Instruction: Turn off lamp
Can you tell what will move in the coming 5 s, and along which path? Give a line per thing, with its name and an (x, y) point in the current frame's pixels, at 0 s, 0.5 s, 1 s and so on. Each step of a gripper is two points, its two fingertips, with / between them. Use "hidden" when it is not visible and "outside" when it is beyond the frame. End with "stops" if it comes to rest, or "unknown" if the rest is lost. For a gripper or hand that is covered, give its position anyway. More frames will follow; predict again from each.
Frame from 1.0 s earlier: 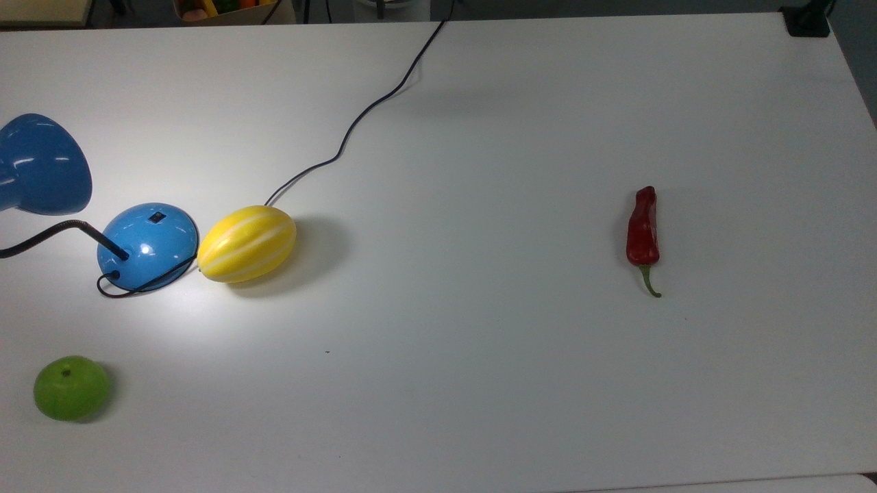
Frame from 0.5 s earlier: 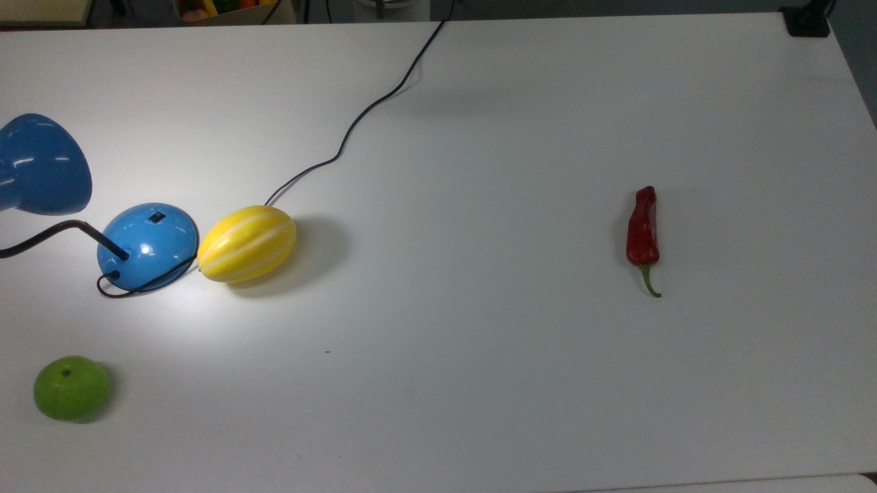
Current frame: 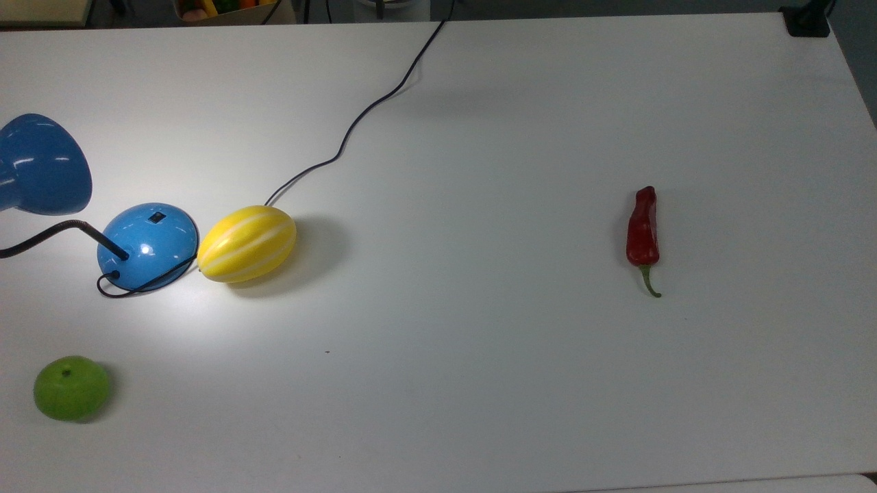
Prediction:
gripper: (300, 5)/(377, 10) (311, 10)/(368, 14) (339, 16)/(340, 16) (308, 34)/(309, 34) (273, 86)/(274, 86) (229, 134)/(229, 134) (200, 169)/(201, 169) (173, 191)/(174, 191) (160, 205)/(161, 206) stops

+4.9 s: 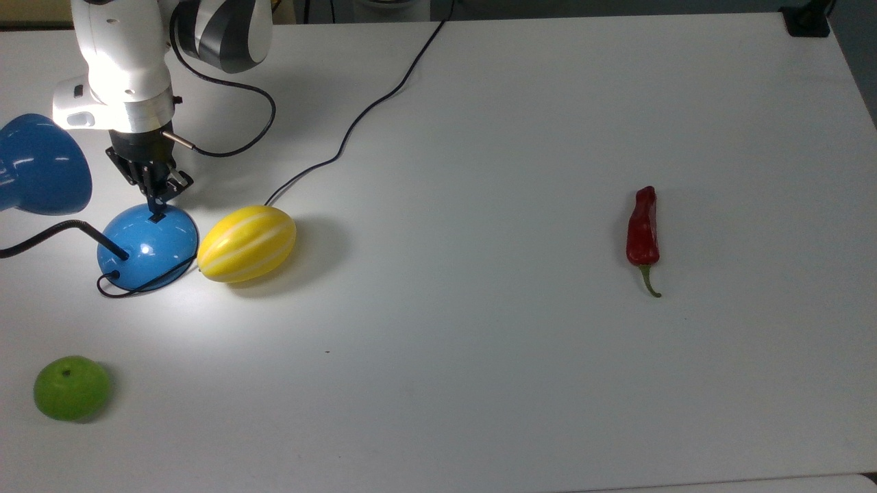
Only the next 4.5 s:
gripper: (160, 210)/(160, 211) (161, 211)/(161, 211) (162, 211)/(162, 211) (183, 192)/(184, 192) (263, 156)/(264, 157) (339, 72)/(340, 72) (352, 24)/(354, 24) (309, 10)/(370, 13) (288, 12)/(364, 17) (289, 29)/(365, 34)

